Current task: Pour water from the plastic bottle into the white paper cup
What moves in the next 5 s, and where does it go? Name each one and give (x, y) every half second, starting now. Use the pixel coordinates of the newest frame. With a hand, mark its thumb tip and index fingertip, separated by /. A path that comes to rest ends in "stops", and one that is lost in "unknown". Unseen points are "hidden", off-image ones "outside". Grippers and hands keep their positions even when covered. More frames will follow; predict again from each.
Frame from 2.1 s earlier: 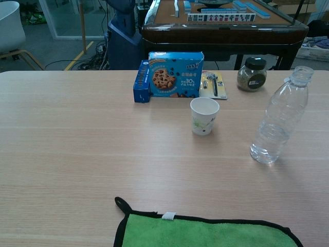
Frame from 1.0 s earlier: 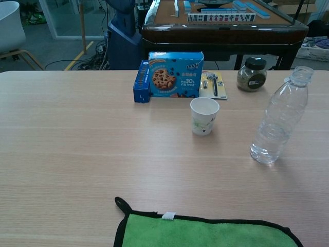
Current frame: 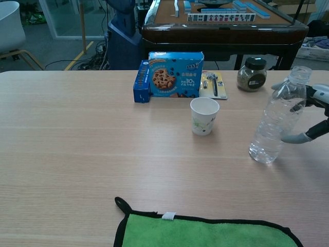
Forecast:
clear plastic bottle: (280, 116) (271, 118) (263, 118) (265, 117) (273, 104) (277, 88) (275, 74) (264, 76) (257, 78) (254, 81) (246, 84)
right robot hand: (282, 139)/(272, 87) (265, 149)/(254, 100) (257, 151)/(245, 113) (256, 149)/(248, 115) (263, 137)/(257, 103) (269, 120)/(262, 86) (272, 103)/(262, 73) (267, 101)/(252, 76) (265, 100)/(248, 79) (265, 99)/(246, 82) (260, 100)/(240, 84)

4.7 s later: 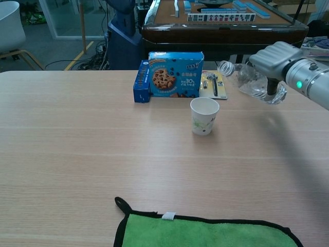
clear plastic bottle: (253, 82) (243, 85) (243, 81) (247, 81) (246, 82) (245, 80) (243, 82) (244, 83) (252, 86) (248, 85) (249, 84)
right robot hand: (265, 99)/(246, 82) (257, 101)/(237, 84) (260, 96)/(238, 80) (267, 94)/(243, 79) (270, 92)/(243, 80) (272, 89)/(242, 78) (271, 87)/(240, 80) (272, 90)/(241, 81) (267, 100)/(245, 83) (256, 106)/(241, 82) (248, 110)/(243, 83)

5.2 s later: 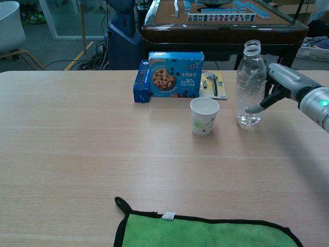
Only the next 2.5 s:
clear plastic bottle: (251, 84) (253, 89) (254, 92) stops
right robot hand: (246, 111)/(245, 84) (245, 114)/(247, 88) (249, 118)/(249, 87) (258, 116)/(253, 77) (294, 110)/(287, 65) outside

